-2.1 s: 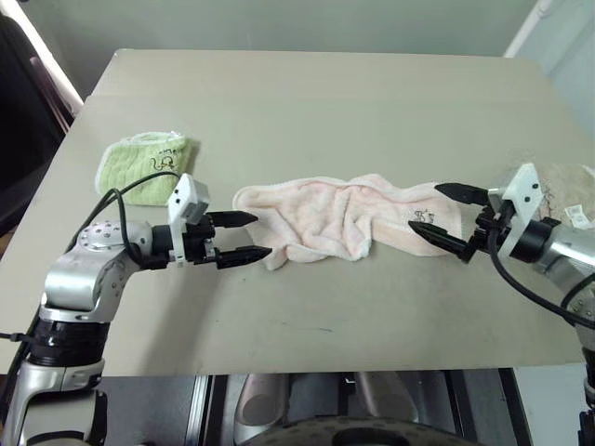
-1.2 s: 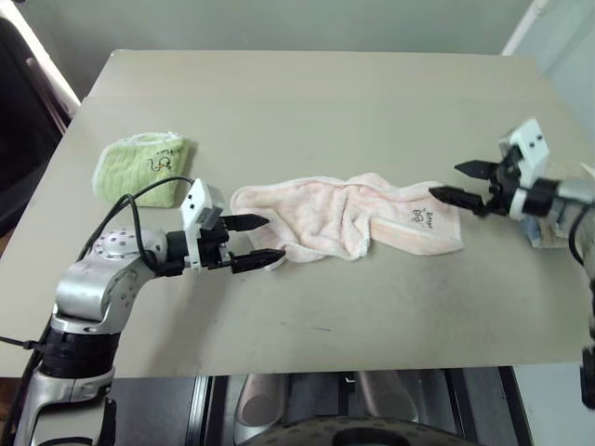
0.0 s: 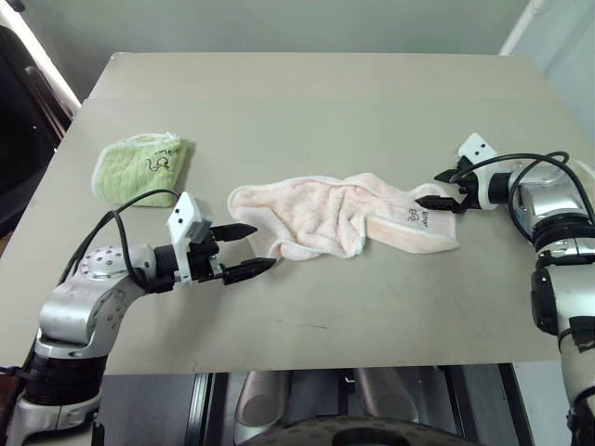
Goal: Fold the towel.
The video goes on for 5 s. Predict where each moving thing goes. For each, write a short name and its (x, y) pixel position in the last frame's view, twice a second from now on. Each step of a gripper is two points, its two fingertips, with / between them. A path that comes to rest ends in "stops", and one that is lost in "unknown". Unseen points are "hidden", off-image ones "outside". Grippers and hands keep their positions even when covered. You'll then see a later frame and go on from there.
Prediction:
pale pink towel: (340, 215) (342, 214) (346, 211) (365, 201) (383, 192) (391, 188) (393, 188) (394, 188) (395, 188) (391, 183) (370, 156)
left gripper: (258, 229)/(277, 260) (257, 227)/(277, 259) (256, 220)/(276, 252) (247, 187)/(269, 213) (242, 165)/(263, 185) (246, 183)/(261, 199) (252, 187)/(257, 194) (253, 190)/(257, 195) (253, 193)/(256, 196) (249, 180)/(251, 182) (225, 111)/(225, 114)
right gripper: (434, 177)/(415, 200) (430, 175)/(420, 188) (430, 164)/(427, 167) (445, 127)/(439, 134) (459, 96)/(451, 104) (467, 86)/(459, 94) (469, 83)/(460, 92) (469, 83)/(461, 93) (469, 84)/(462, 93) (475, 83)/(468, 92) (504, 71)/(496, 77)

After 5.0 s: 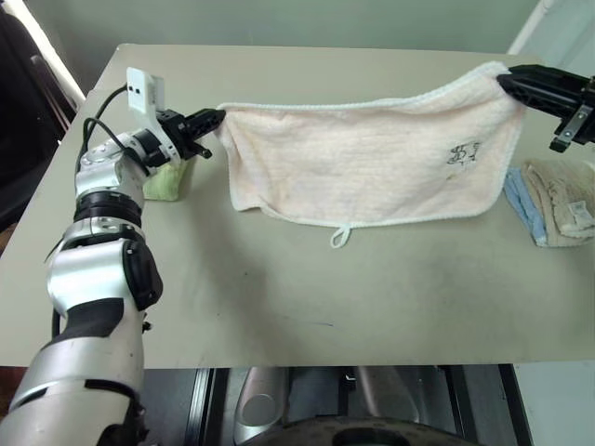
pale pink towel: (370, 156) (359, 104) (348, 105) (342, 176) (327, 233) (317, 274) (321, 260) (328, 252) (327, 249) stops
left gripper: (225, 111)/(225, 114) (214, 60)/(215, 63) (207, 81)/(208, 84) (210, 165)/(211, 167) (188, 236)/(189, 238) (159, 280)/(160, 282) (176, 231)/(177, 233) (208, 217)/(208, 219) (209, 198)/(219, 209) (205, 171)/(224, 196) (213, 175)/(227, 199)
right gripper: (504, 71)/(496, 77) (504, 28)/(498, 32) (492, 85)/(486, 87) (486, 183)/(481, 187) (475, 260)/(470, 263) (474, 315)/(469, 320) (471, 254)/(466, 257) (469, 236)/(463, 240) (474, 224)/(459, 234) (483, 217)/(458, 233) (479, 245)/(463, 246)

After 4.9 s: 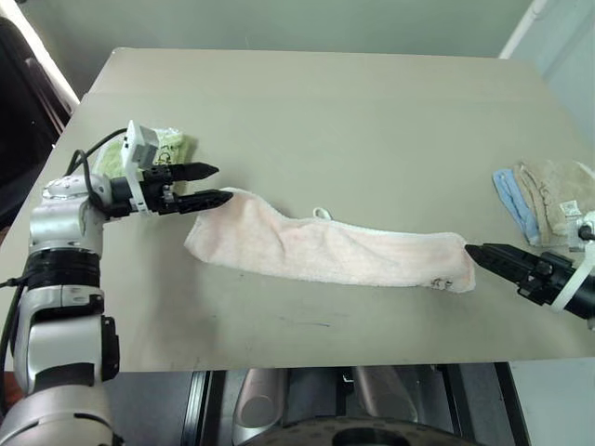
pale pink towel: (324, 245) (325, 249) (326, 252) (326, 252) (326, 253) (324, 256) (323, 260) (322, 263) stops
left gripper: (219, 169)/(233, 194) (188, 201)/(204, 219) (195, 214)/(202, 223) (207, 227)/(212, 227) (216, 235)/(218, 236) (201, 233)/(204, 234) (187, 232)/(190, 233) (188, 204)/(191, 210) (257, 201)/(260, 229) (291, 227)/(293, 264) (306, 236)/(307, 274)
right gripper: (480, 245)/(464, 246) (474, 242)/(458, 243) (462, 241)/(447, 242) (456, 240)/(443, 241) (457, 240)/(443, 241) (460, 241)/(446, 242) (463, 243)/(449, 244) (468, 239)/(457, 241) (456, 248)/(456, 259) (439, 277)/(440, 291) (438, 286)/(440, 304)

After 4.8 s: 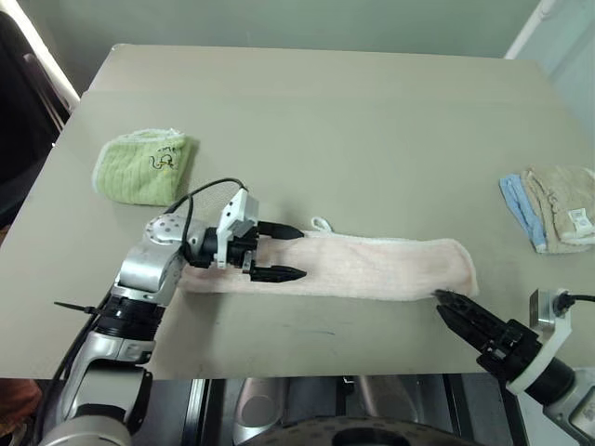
pale pink towel: (324, 266) (327, 264) (331, 263) (338, 262) (350, 261) (363, 260) (354, 258) (329, 260) (320, 259) stops
left gripper: (305, 235)/(307, 273) (306, 237)/(308, 275) (308, 238)/(310, 276) (307, 232)/(310, 270) (304, 216)/(310, 253) (301, 200)/(309, 236) (297, 187)/(306, 222) (293, 183)/(304, 217) (297, 188)/(306, 221) (297, 189)/(307, 223) (316, 188)/(321, 215)
right gripper: (434, 291)/(437, 307) (443, 278)/(445, 301) (451, 265)/(452, 296) (463, 258)/(466, 290) (481, 259)/(484, 280) (498, 259)/(502, 270) (472, 248)/(473, 254) (413, 250)/(410, 254) (369, 262)/(366, 265) (360, 258)/(348, 273) (376, 225)/(365, 238)

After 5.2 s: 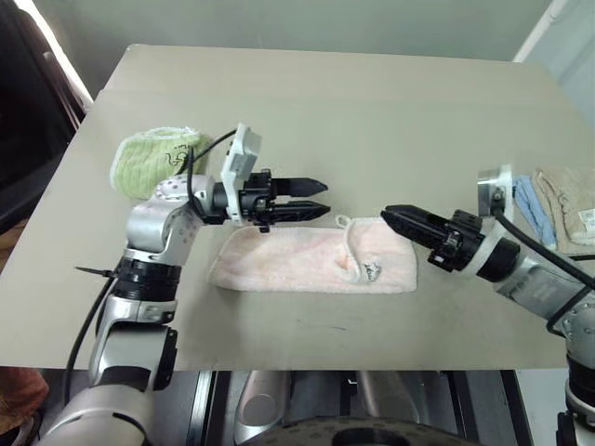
pale pink towel: (317, 258) (317, 259) (318, 259) (318, 259) (317, 259) (314, 259) (315, 260) (311, 261) (308, 263) stops
left gripper: (328, 188)/(331, 209) (371, 231)/(371, 233) (351, 275)/(350, 278) (339, 264)/(339, 266) (350, 224)/(350, 226) (377, 250)/(376, 252) (363, 269)/(362, 270) (342, 246)/(342, 253) (281, 215)/(286, 231) (215, 236)/(219, 249) (205, 270)/(198, 277)
right gripper: (386, 207)/(380, 213) (388, 222)/(385, 224) (386, 231)/(384, 233) (384, 232)/(382, 234) (375, 240)/(373, 243) (378, 252)/(376, 254) (380, 256)/(378, 258) (384, 251)/(374, 260) (384, 221)/(362, 246) (359, 202)/(340, 238) (344, 212)/(326, 243)

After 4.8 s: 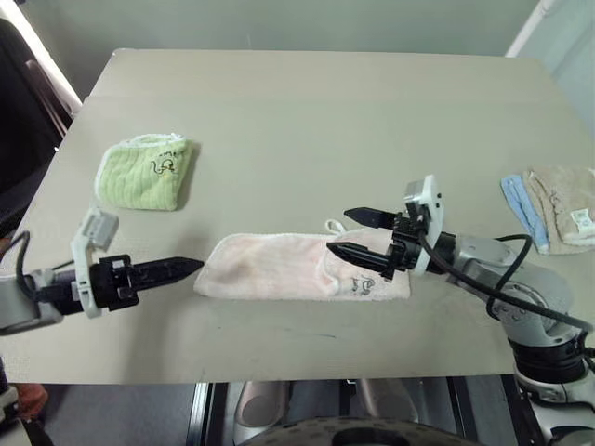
pale pink towel: (306, 267) (300, 262) (295, 264) (289, 267) (287, 265) (285, 263) (281, 261) (296, 258) (312, 254) (324, 254) (334, 257)
left gripper: (204, 263)/(201, 265) (206, 281)/(194, 295) (198, 283)/(188, 299) (189, 286)/(182, 303) (191, 285)/(184, 297) (193, 280)/(188, 288) (192, 274)/(188, 278) (227, 248)/(224, 251) (263, 221)/(261, 224) (305, 232)/(303, 234) (344, 254)/(342, 255)
right gripper: (343, 212)/(326, 244) (345, 212)/(325, 242) (345, 212)/(325, 241) (345, 213)/(324, 240) (348, 214)/(326, 241) (350, 215)/(328, 241) (351, 216)/(330, 242) (360, 215)/(337, 240) (368, 213)/(345, 239) (388, 208)/(362, 232) (402, 205)/(374, 227)

